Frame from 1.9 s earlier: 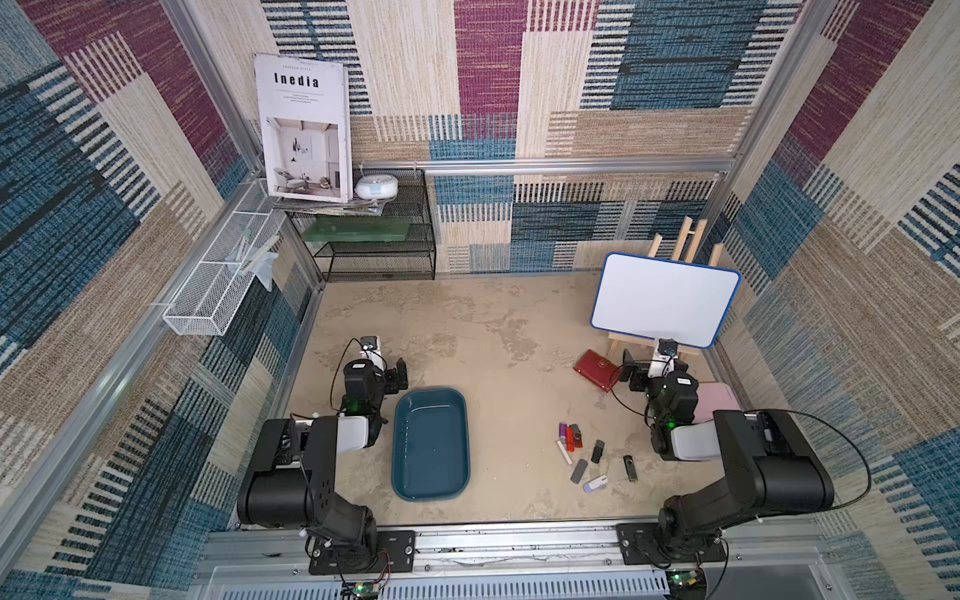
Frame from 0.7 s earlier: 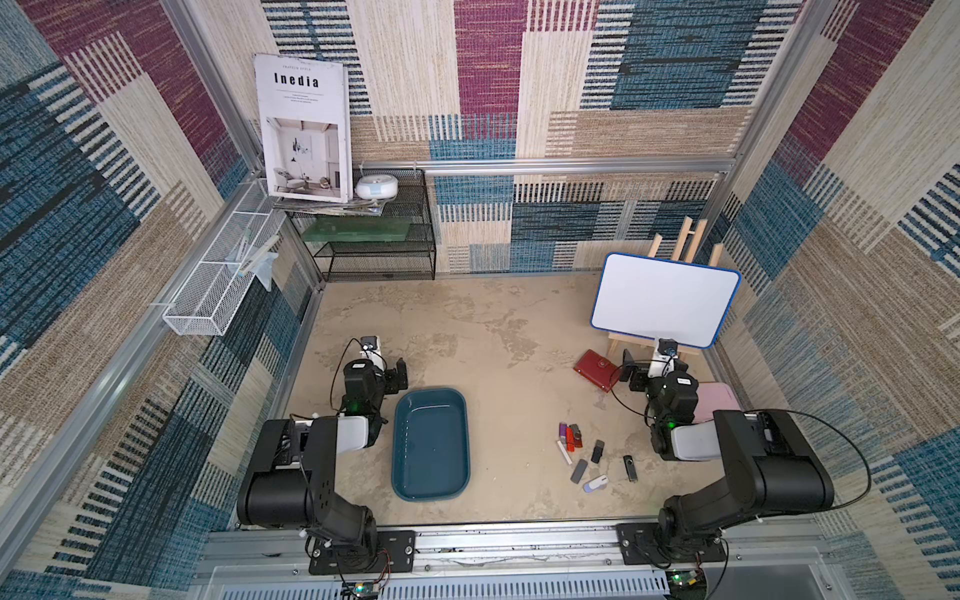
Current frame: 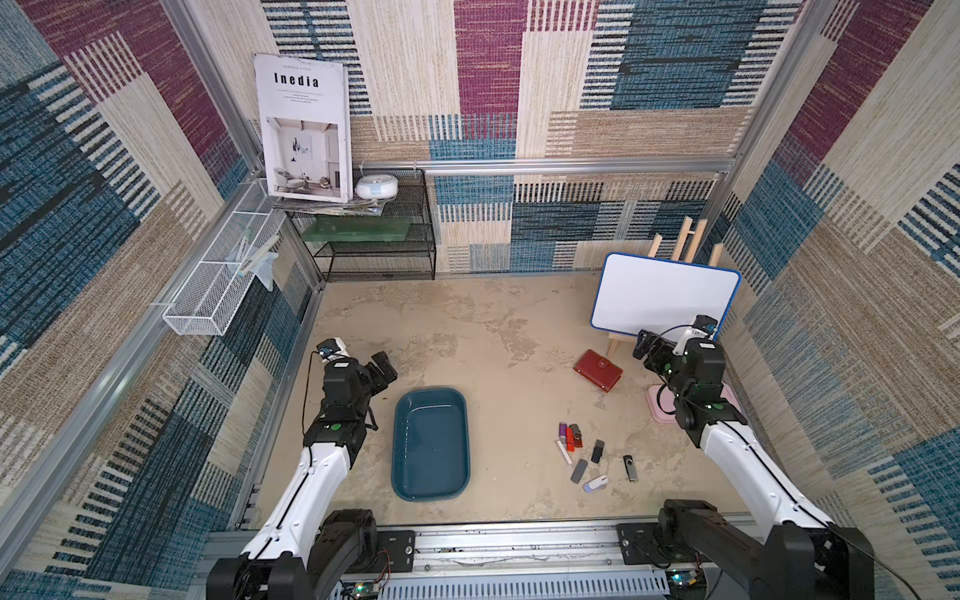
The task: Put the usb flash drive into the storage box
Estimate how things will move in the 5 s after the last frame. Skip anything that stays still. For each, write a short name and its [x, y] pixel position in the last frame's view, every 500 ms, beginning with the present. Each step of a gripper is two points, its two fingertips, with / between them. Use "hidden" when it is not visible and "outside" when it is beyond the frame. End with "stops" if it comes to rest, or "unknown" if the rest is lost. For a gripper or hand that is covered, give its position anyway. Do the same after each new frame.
black and silver swivel usb drive: [630, 468] [630, 468] [630, 468] [630, 468] [630, 468] [628, 469] [625, 471] [622, 472] [619, 472] [614, 475] [611, 479]
robot's left gripper: [351, 373]/[384, 354] [387, 370]/[412, 354] [382, 397]/[411, 387] stops
robot's right gripper: [642, 332]/[677, 348] [626, 389]/[651, 406] [609, 425]/[634, 442] [606, 443]/[634, 459] [609, 446]/[639, 461] [609, 457]/[634, 470] [617, 463]/[628, 469] [610, 457]/[627, 466] [607, 460]/[623, 467] [600, 465]/[618, 471] [599, 470]/[614, 474]

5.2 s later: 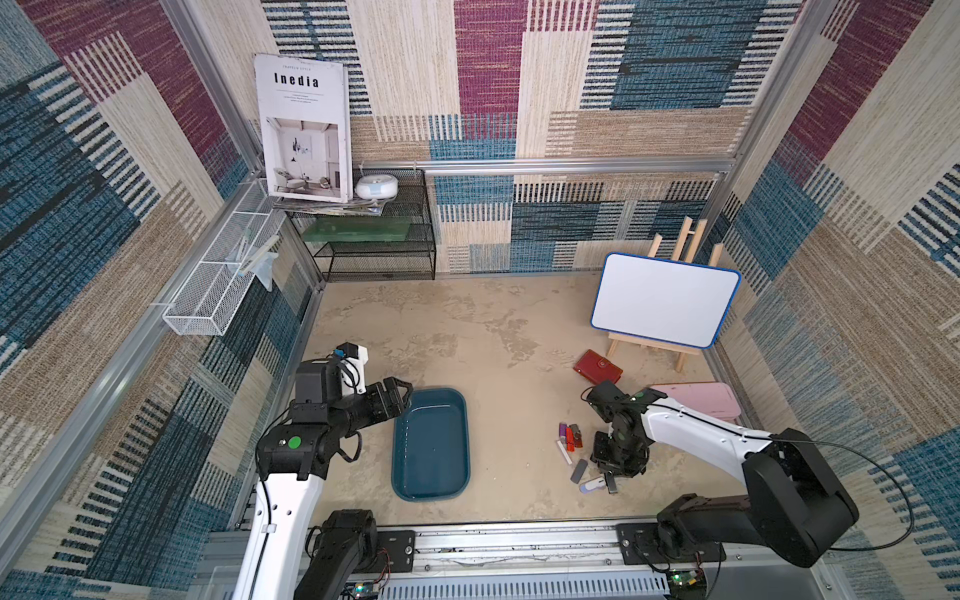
black and silver swivel usb drive: [609, 481] [599, 468] [571, 443] [503, 422] [437, 411] [427, 418] [423, 417] [423, 417] hidden [423, 417] [423, 417]
robot's left gripper: [382, 398]/[412, 387] [383, 398]/[412, 388] [383, 398]/[412, 388] [378, 398]/[408, 386] [370, 402]/[401, 389] [368, 404]/[397, 391] [370, 405]/[400, 392] [389, 406]/[417, 399] [471, 447]/[496, 460] [558, 484]/[580, 500] [573, 497]/[593, 511]
robot's right gripper: [600, 471]/[613, 475] [595, 456]/[604, 459] [580, 435]/[588, 438] [478, 400]/[486, 402] [432, 403]/[439, 405] [420, 409]/[429, 410] [420, 404]/[433, 405] [528, 358]/[547, 361] [608, 373]/[635, 382] [621, 383]/[647, 394] [625, 382]/[651, 395]

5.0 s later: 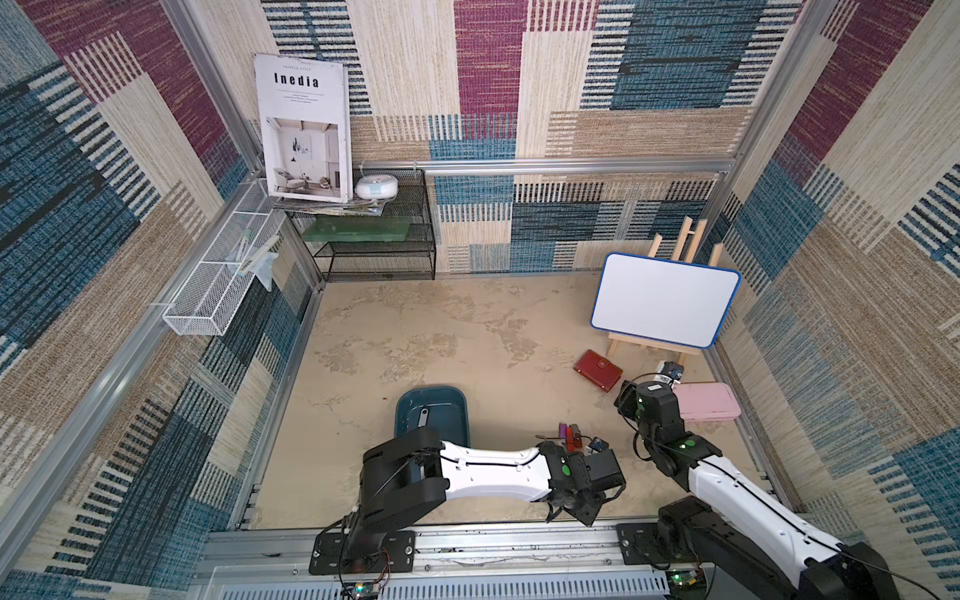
robot's left gripper: [573, 497]/[594, 511] [575, 491]/[594, 503] [577, 478]/[595, 489] [575, 478]/[588, 486] [579, 481]/[584, 485] [582, 485]/[587, 489] [503, 428]/[510, 430] [437, 412]/[443, 413] [440, 413]/[446, 413] [438, 414]/[444, 414] [432, 401]/[452, 401]

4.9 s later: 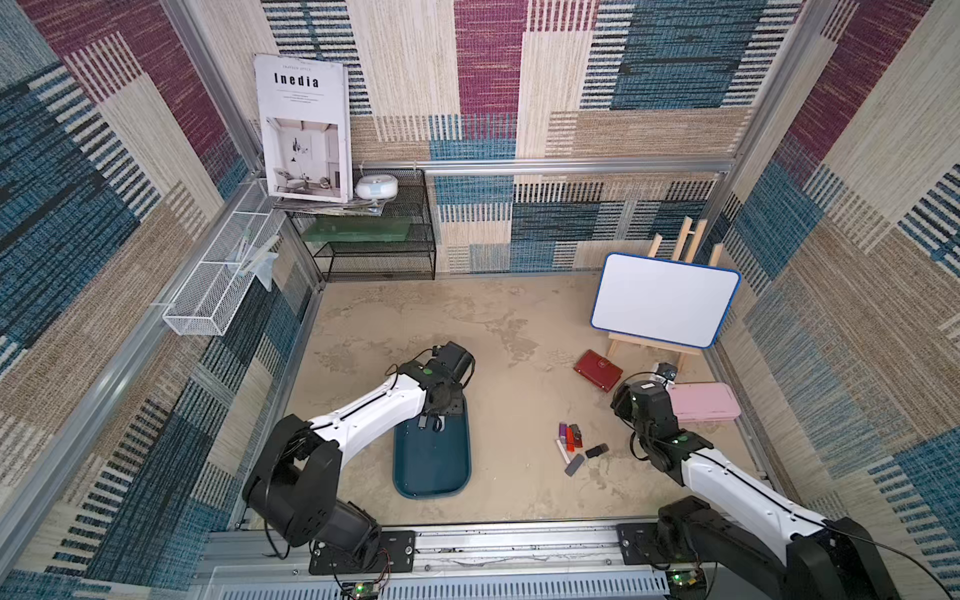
robot's left gripper: [432, 404]/[452, 403] [397, 402]/[426, 402] [391, 414]/[422, 417] stops
robot's right gripper: [621, 386]/[647, 398] [613, 371]/[641, 383] [595, 412]/[619, 423] [588, 439]/[611, 449] [587, 441]/[607, 449] [586, 442]/[606, 448] [587, 447]/[605, 451] [588, 452]/[605, 455] [593, 453]/[602, 454] [587, 432]/[597, 434] [514, 413]/[522, 413]

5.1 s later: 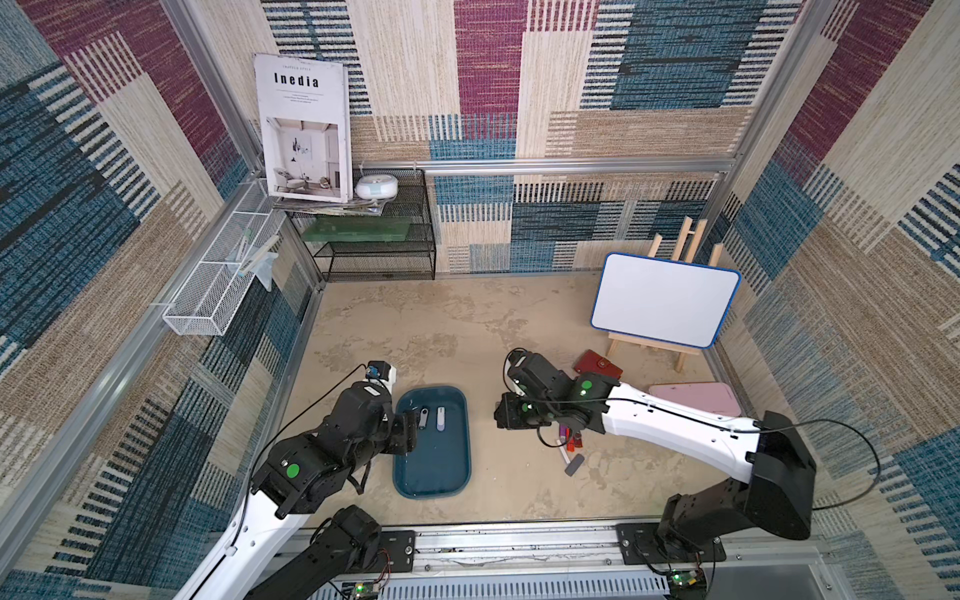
robot's left gripper: [387, 414]/[419, 417] [384, 414]/[416, 415] [384, 414]/[416, 415] [383, 414]/[416, 415] [383, 414]/[416, 415] [384, 414]/[416, 415] [384, 414]/[416, 415] [387, 414]/[419, 416] [448, 437]/[473, 446] [542, 455]/[562, 467] [578, 459]/[593, 470]
robot's right gripper: [495, 417]/[503, 416] [430, 436]/[438, 435] [430, 423]/[438, 423] [431, 421]/[439, 421] [429, 419]/[437, 418] [427, 418]/[441, 417] [430, 408]/[445, 407] [522, 381]/[540, 381] [607, 397]/[627, 403] [619, 394]/[641, 402] [623, 394]/[645, 403]

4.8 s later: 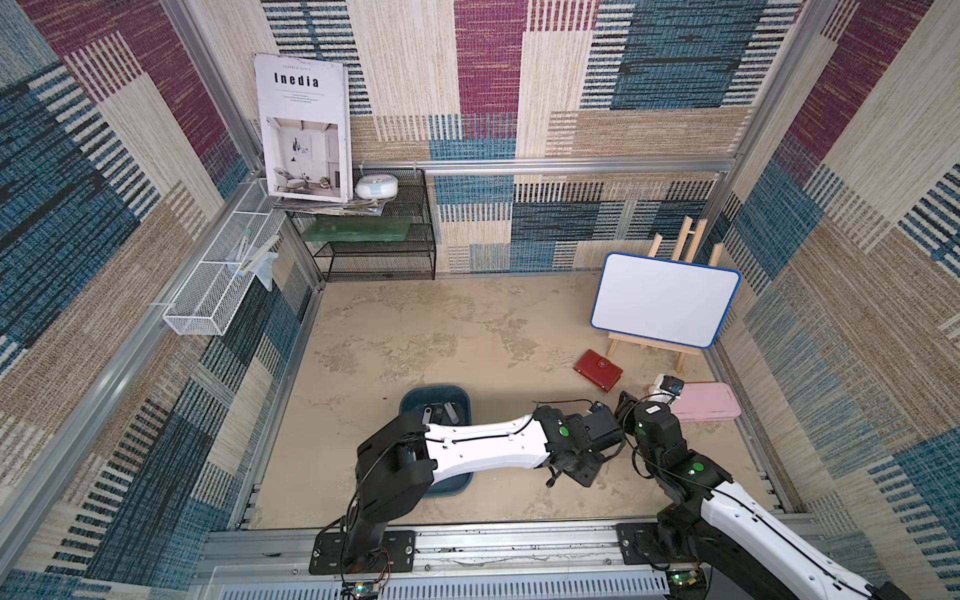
robot's left gripper: [573, 459]/[591, 471] [571, 454]/[586, 464] [564, 462]/[579, 473] [567, 462]/[581, 473] [574, 465]/[578, 468] [568, 459]/[573, 464] [494, 424]/[500, 427] [430, 420]/[436, 420] [443, 425]/[450, 425] [444, 428]/[450, 428] [442, 420]/[448, 420]

